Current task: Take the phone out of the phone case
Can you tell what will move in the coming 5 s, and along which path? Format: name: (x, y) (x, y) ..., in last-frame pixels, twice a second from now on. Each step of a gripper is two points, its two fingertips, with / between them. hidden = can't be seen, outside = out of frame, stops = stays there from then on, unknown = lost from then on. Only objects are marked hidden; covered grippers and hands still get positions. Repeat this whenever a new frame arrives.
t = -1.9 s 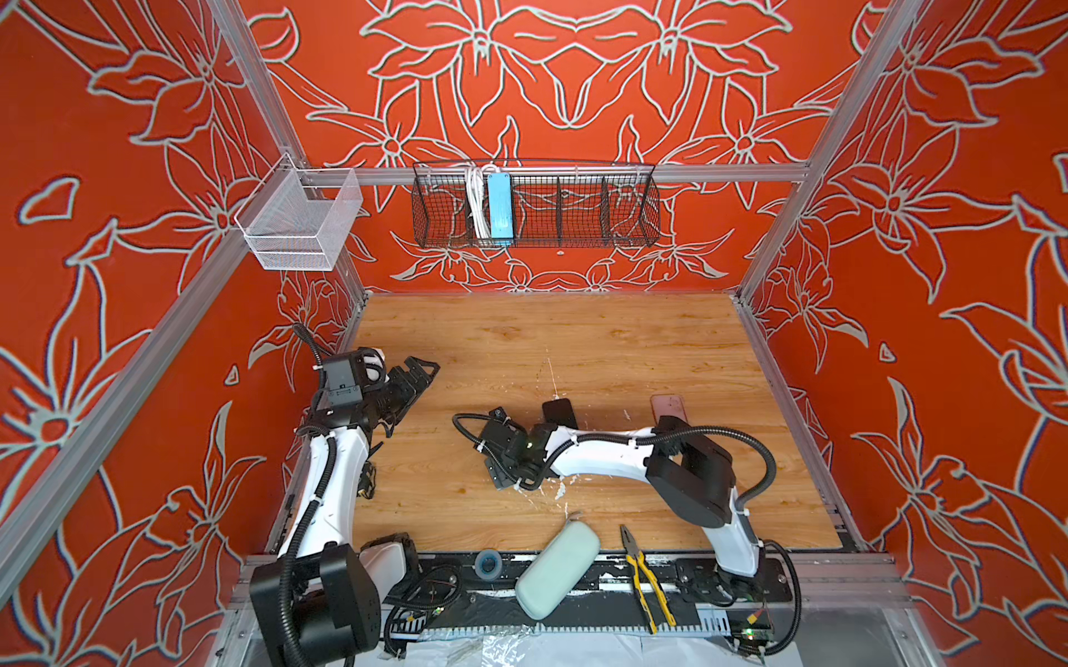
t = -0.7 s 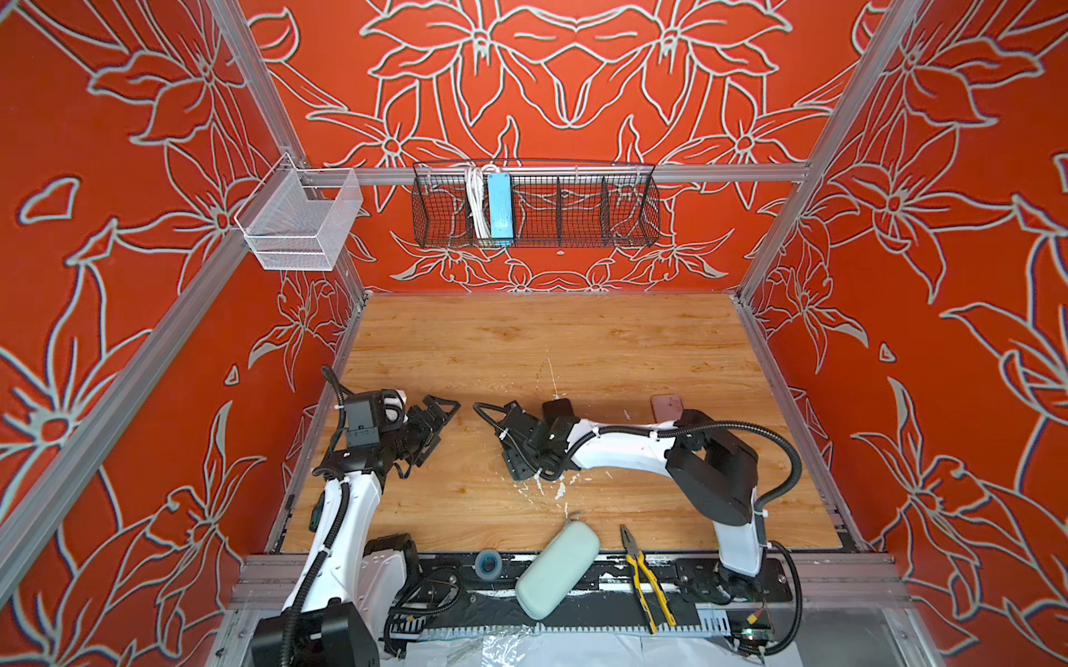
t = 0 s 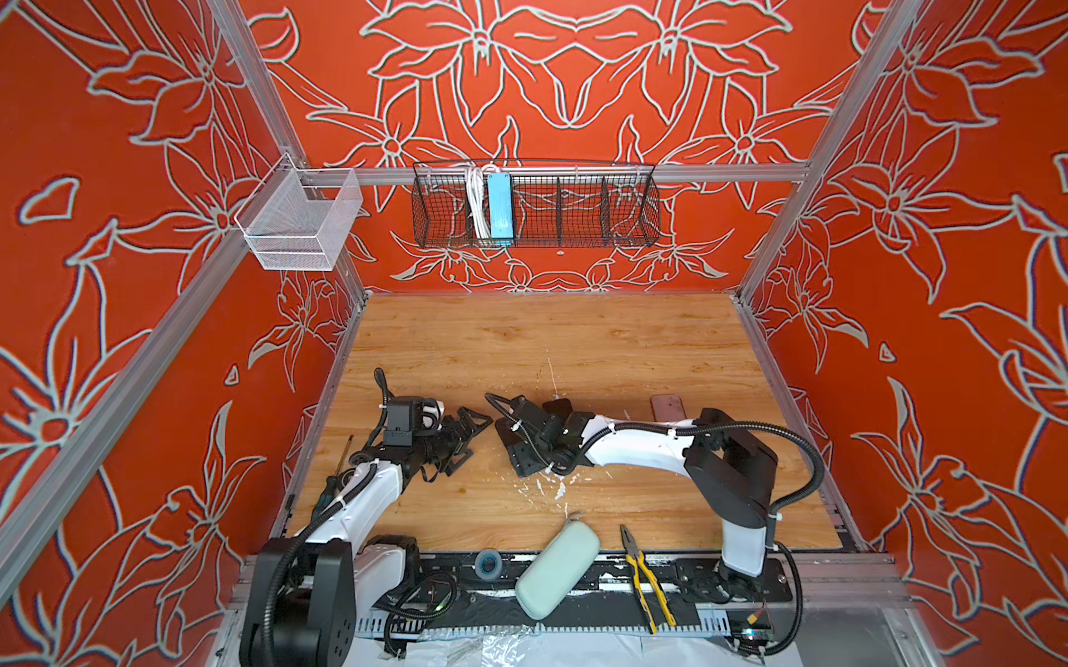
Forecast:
black phone in a case: (519, 447) (517, 443) (516, 440) (516, 440) (516, 438) (514, 433) (512, 426) (509, 419) (508, 408) (508, 398) (513, 385)
robot's left gripper: (473, 451)/(491, 422) (488, 445)/(502, 422) (495, 436)/(503, 422) (499, 433)/(504, 425) (503, 425)/(505, 422) (502, 420)/(503, 418) (496, 408)/(498, 406) (494, 403)/(495, 401) (493, 401)/(494, 399) (490, 386)/(491, 383) (493, 370)/(493, 368)
robot's right gripper: (510, 459)/(536, 446) (509, 456)/(535, 444) (505, 454)/(532, 443) (503, 455)/(529, 443) (504, 452)/(530, 441) (502, 449)/(529, 439) (504, 446)/(535, 434) (509, 435)/(537, 426) (520, 424)/(547, 417) (545, 411)/(567, 411) (543, 407)/(559, 410)

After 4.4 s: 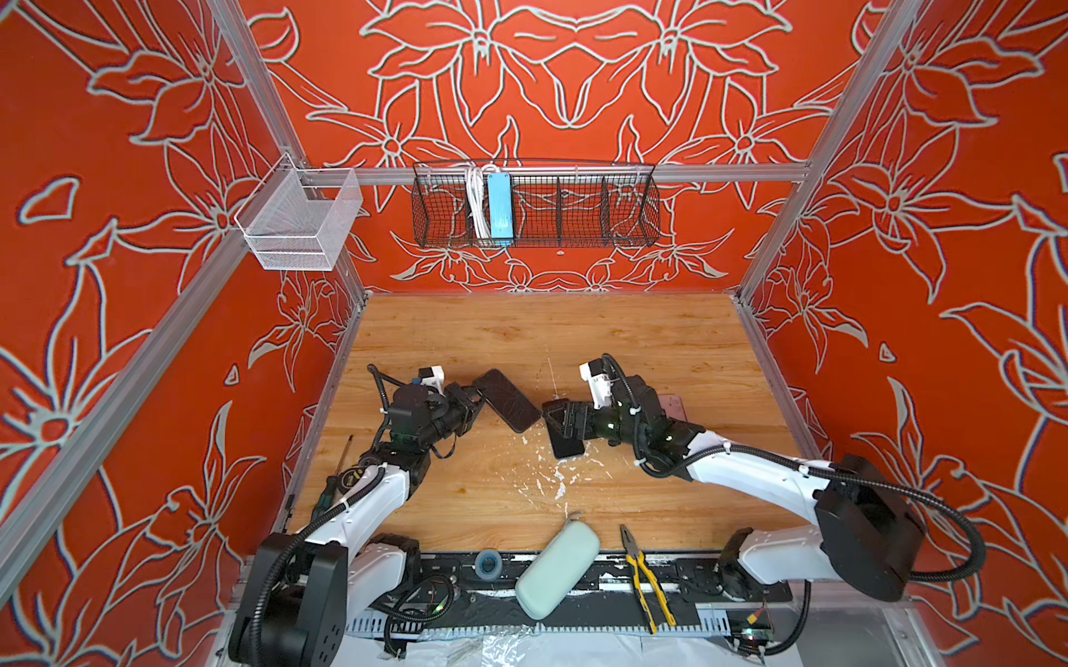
black phone in a case: (507, 400) (512, 387) (516, 374) (521, 371) (525, 369) (526, 366) (528, 365) (530, 364) (532, 362) stops
robot's left gripper: (490, 390)/(491, 388) (493, 373)/(493, 371) (495, 363)/(496, 361) (503, 365)/(503, 363) (506, 360)/(507, 359) (507, 358)/(507, 356) (508, 357)/(508, 356) (510, 358)/(511, 356) (511, 357)/(512, 355) (514, 356)/(514, 354) (520, 355)/(520, 352)
robot's right gripper: (542, 413)/(565, 412) (543, 408)/(561, 411) (541, 401)/(551, 403) (539, 400)/(547, 402) (532, 399)/(538, 402) (530, 396)/(533, 398) (531, 395)/(534, 396) (532, 395)/(535, 396) (535, 392)/(536, 393) (538, 389)/(539, 389) (543, 388)/(545, 387)

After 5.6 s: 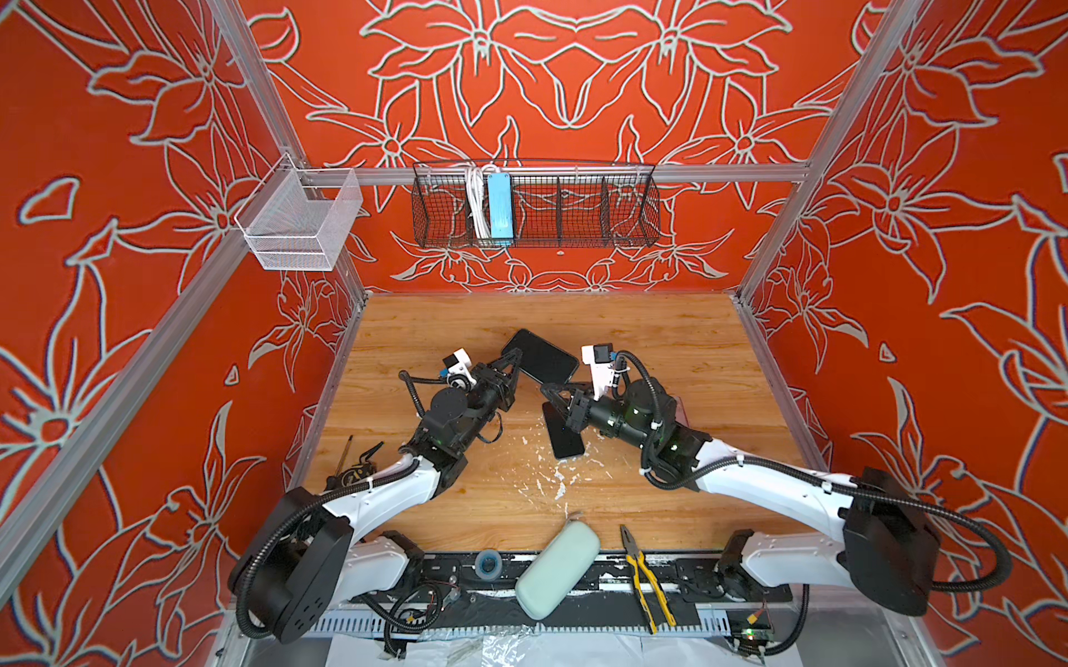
robot's right gripper: (543, 387)/(546, 386) (544, 400)/(552, 398) (544, 393)/(549, 393) (545, 390)/(547, 391) (545, 390)/(546, 390) (544, 390)/(546, 389) (547, 390)/(550, 389) (547, 393)/(550, 391) (547, 396)/(551, 393) (563, 424)/(568, 421) (579, 411)/(586, 408)

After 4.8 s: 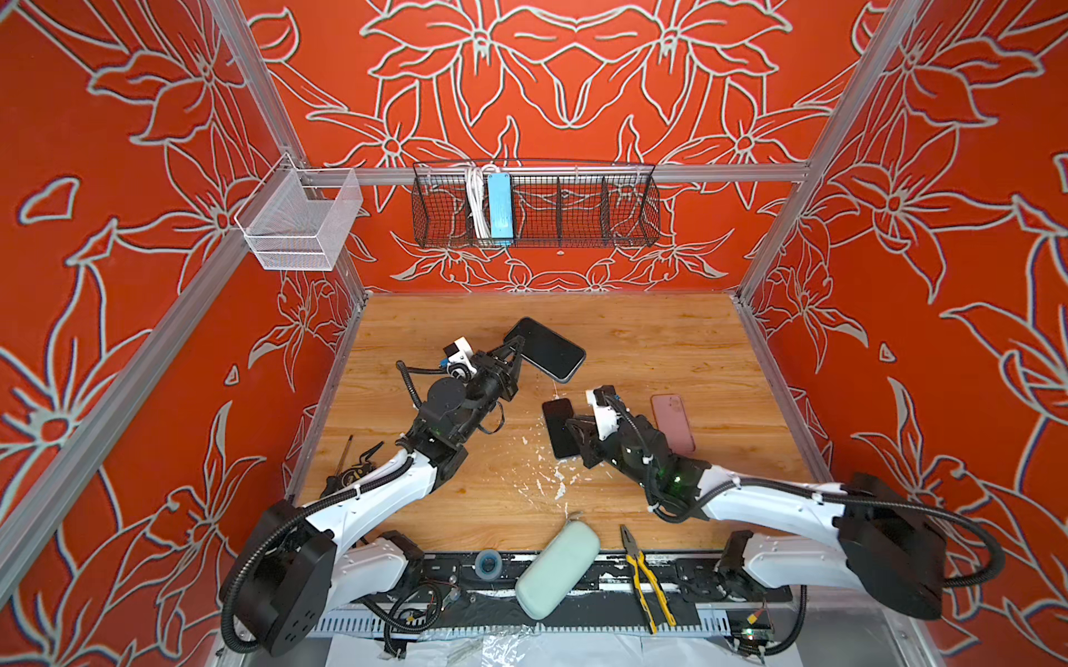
black phone in a case: (544, 350) (541, 345) (548, 349) (554, 357) (556, 364) (557, 370) (558, 372) (559, 375) (558, 380) stops
robot's left gripper: (523, 342)/(522, 339) (521, 334)/(521, 332) (536, 320)/(537, 320) (547, 333)/(548, 334) (552, 342)/(553, 342) (554, 345)/(555, 346) (556, 347)/(556, 348) (557, 351)/(557, 352) stops
robot's right gripper: (567, 420)/(573, 417) (589, 408)/(601, 401) (587, 403)/(601, 389) (580, 411)/(595, 387) (582, 420)/(595, 396) (578, 431)/(588, 407) (572, 429)/(578, 407) (568, 426)/(572, 409) (563, 427)/(565, 418) (559, 430)/(560, 424) (555, 432)/(556, 427)

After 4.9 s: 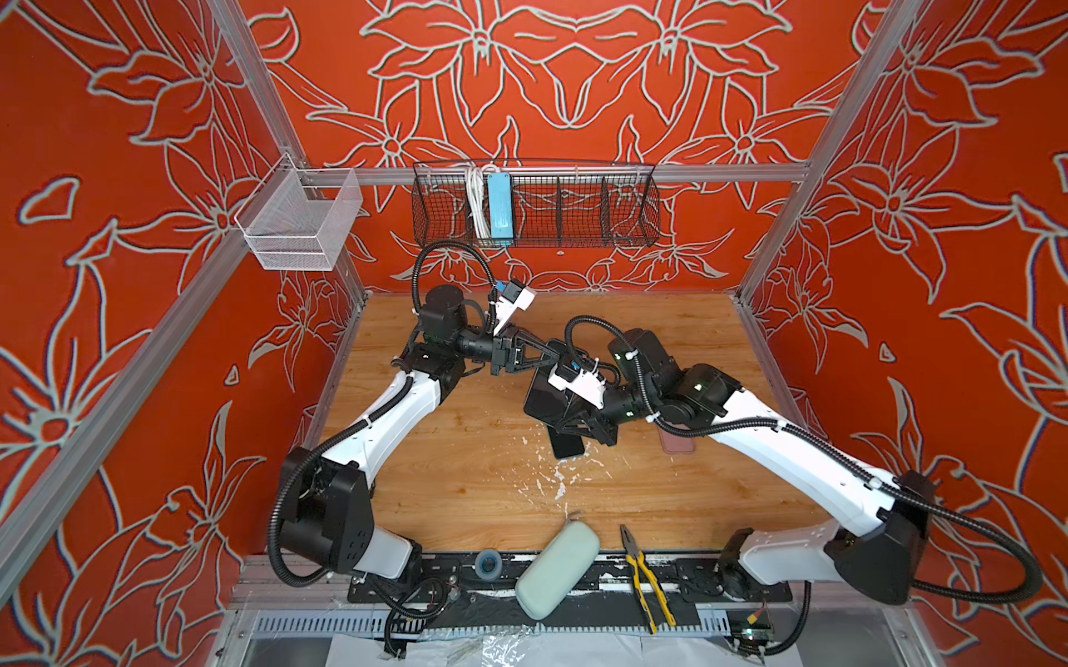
black phone in a case: (556, 385) (556, 387) (560, 379) (563, 371) (564, 369) (564, 374) (564, 379) (562, 380) (562, 366) (543, 333) (517, 348)
robot's left gripper: (559, 357)/(559, 358) (569, 357)/(569, 358) (576, 349)/(576, 350) (574, 342)/(574, 343) (570, 342)/(570, 343) (572, 346)/(571, 347) (574, 348)/(574, 349) (574, 348)/(574, 349) (578, 341)/(578, 342) (539, 303)/(540, 302) (498, 328)/(498, 326)
robot's right gripper: (556, 432)/(557, 426) (550, 444)/(551, 438) (546, 448)/(548, 433) (578, 434)/(582, 415) (569, 433)/(572, 411) (559, 431)/(560, 414) (557, 432)/(558, 427) (555, 429)/(555, 427) (562, 425)/(563, 421) (585, 412)/(594, 395) (570, 387)/(584, 381)

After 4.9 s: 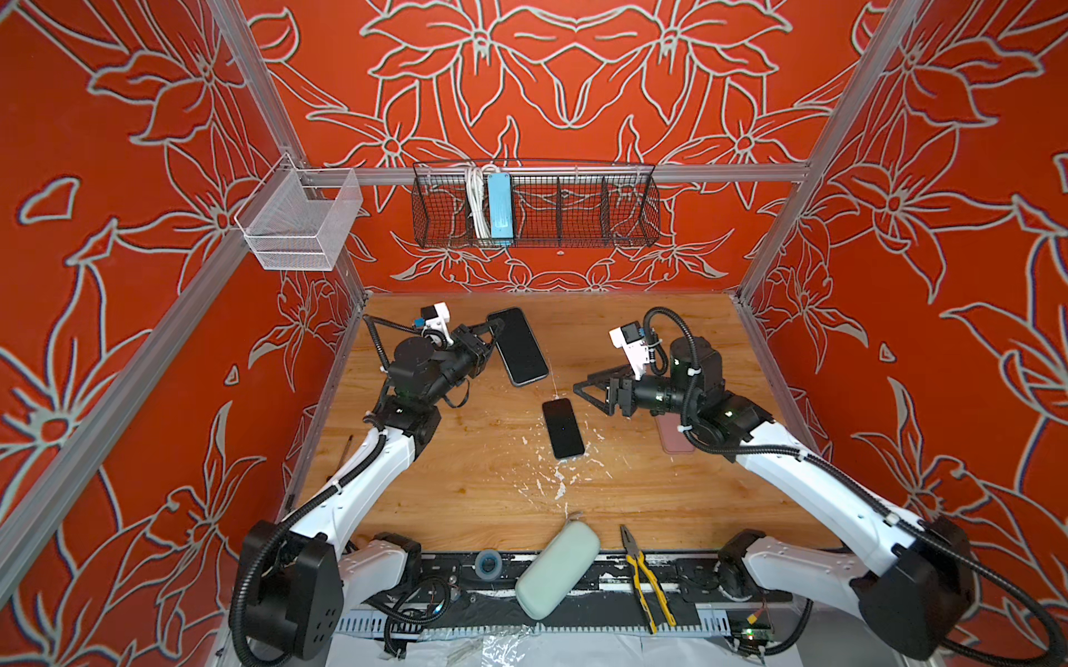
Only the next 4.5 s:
black phone in a case: (517, 347) (513, 352) (506, 362) (505, 368) (508, 367) (510, 365) (513, 363) (514, 361) (517, 358) (522, 353)
robot's left gripper: (501, 324)/(502, 322) (495, 333)/(494, 331) (486, 345)/(485, 343) (486, 351)/(486, 349) (488, 350)/(488, 348) (490, 347)/(490, 345) (493, 347)/(492, 345) (493, 344)/(493, 342) (500, 343)/(499, 341) (504, 337)/(503, 335)
robot's right gripper: (574, 389)/(586, 381) (565, 384)/(576, 384) (558, 383)/(569, 384) (539, 386)/(553, 388) (532, 390)/(546, 392) (536, 397)/(549, 400) (535, 393)/(547, 396) (534, 393)/(545, 396) (532, 388)/(541, 392) (536, 381)/(539, 384)

